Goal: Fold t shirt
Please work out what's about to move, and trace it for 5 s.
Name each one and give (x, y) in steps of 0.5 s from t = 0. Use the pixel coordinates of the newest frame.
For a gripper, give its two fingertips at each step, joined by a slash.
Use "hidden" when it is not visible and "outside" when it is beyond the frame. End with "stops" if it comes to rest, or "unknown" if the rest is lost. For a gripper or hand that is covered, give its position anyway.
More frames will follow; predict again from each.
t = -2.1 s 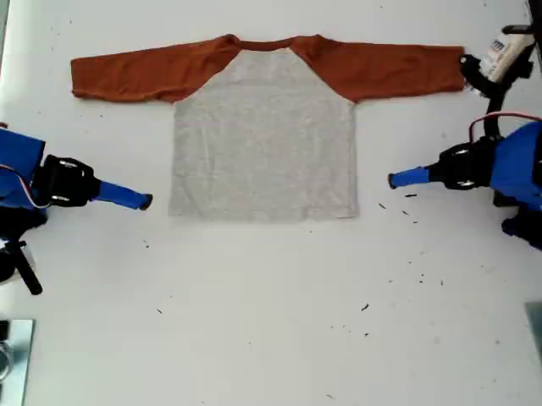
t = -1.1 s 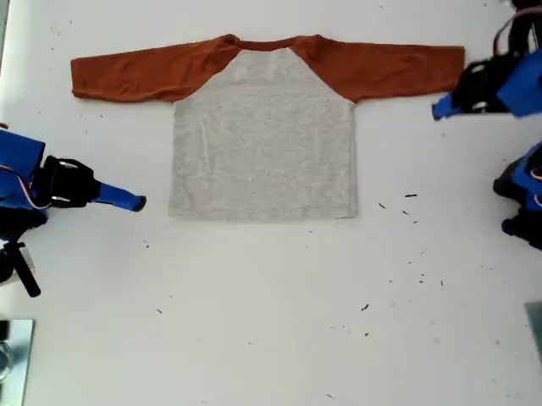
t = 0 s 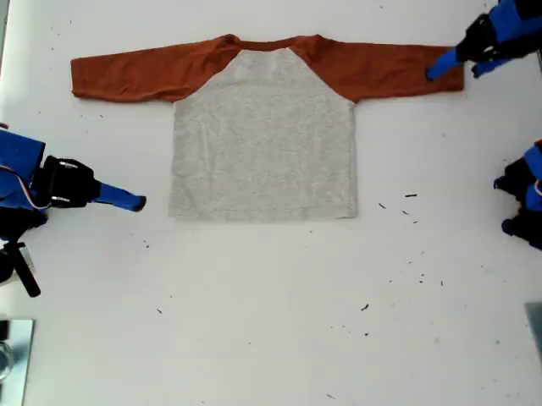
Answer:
gray t-shirt with rust sleeves: (265, 117) (272, 115) (271, 116) (244, 126) (243, 128) (243, 130) (242, 132) (242, 132) (242, 132) (241, 133) (256, 140)
robot's left gripper: (141, 209)/(141, 209) (141, 209)/(141, 209) (141, 209)/(141, 209) (141, 208)/(141, 208) (142, 208)/(142, 208) (144, 199)/(144, 199) (111, 142)/(111, 142) (82, 79)/(97, 60) (91, 90)/(107, 70) (101, 86)/(102, 85) (186, 46)/(187, 46)
robot's right gripper: (480, 60)/(443, 62) (477, 59)/(468, 59) (417, 55)/(412, 56) (296, 107)/(282, 119) (392, 100)/(383, 103) (425, 156)/(421, 156) (418, 156)/(415, 157) stops

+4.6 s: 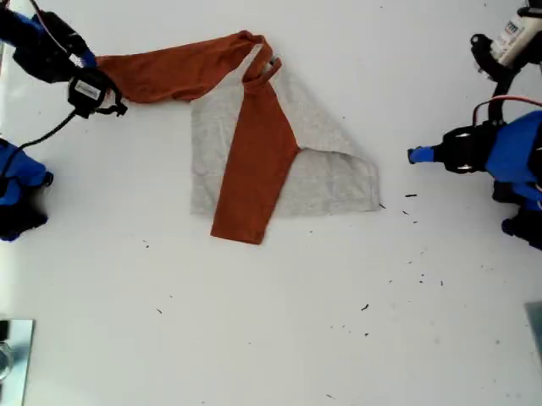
gray t-shirt with rust sleeves: (240, 133) (260, 141) (266, 144) (266, 144) (266, 144) (266, 144) (267, 144) (263, 167) (255, 214) (248, 242) (246, 246)
robot's left gripper: (99, 72)/(99, 72) (239, 78)/(245, 76) (230, 96)/(242, 96) (148, 157)/(148, 157) (159, 151)/(175, 148) (186, 188)/(209, 189) (199, 205)/(204, 206) (204, 233)/(205, 234) (183, 285)/(184, 286) (177, 268)/(178, 268) (178, 292)/(179, 292)
robot's right gripper: (417, 157)/(414, 157) (417, 157)/(414, 157) (417, 157)/(414, 157) (418, 157)/(415, 157) (420, 140)/(397, 143) (397, 163)/(364, 171) (385, 189)/(368, 193) (374, 210)/(371, 211) (373, 236)/(370, 238) (369, 222)/(353, 230) (380, 271)/(357, 281)

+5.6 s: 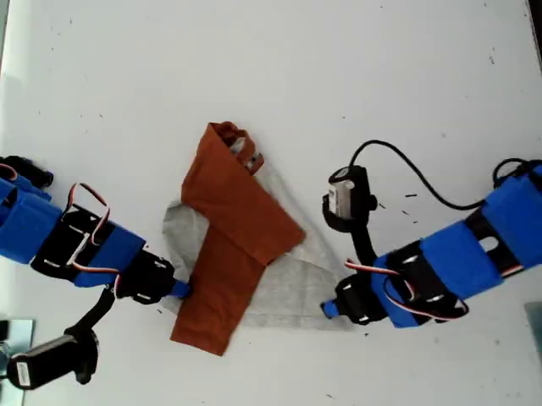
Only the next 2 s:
gray t-shirt with rust sleeves: (247, 248) (260, 245) (253, 243) (239, 180) (224, 108)
robot's left gripper: (184, 297)/(185, 297) (193, 304)/(193, 305) (205, 309)/(206, 310) (170, 113)/(173, 110) (154, 159)/(158, 150)
robot's right gripper: (349, 297)/(332, 304) (372, 282)/(368, 283) (340, 266)/(336, 268) (357, 71)/(341, 68) (408, 115)/(379, 106)

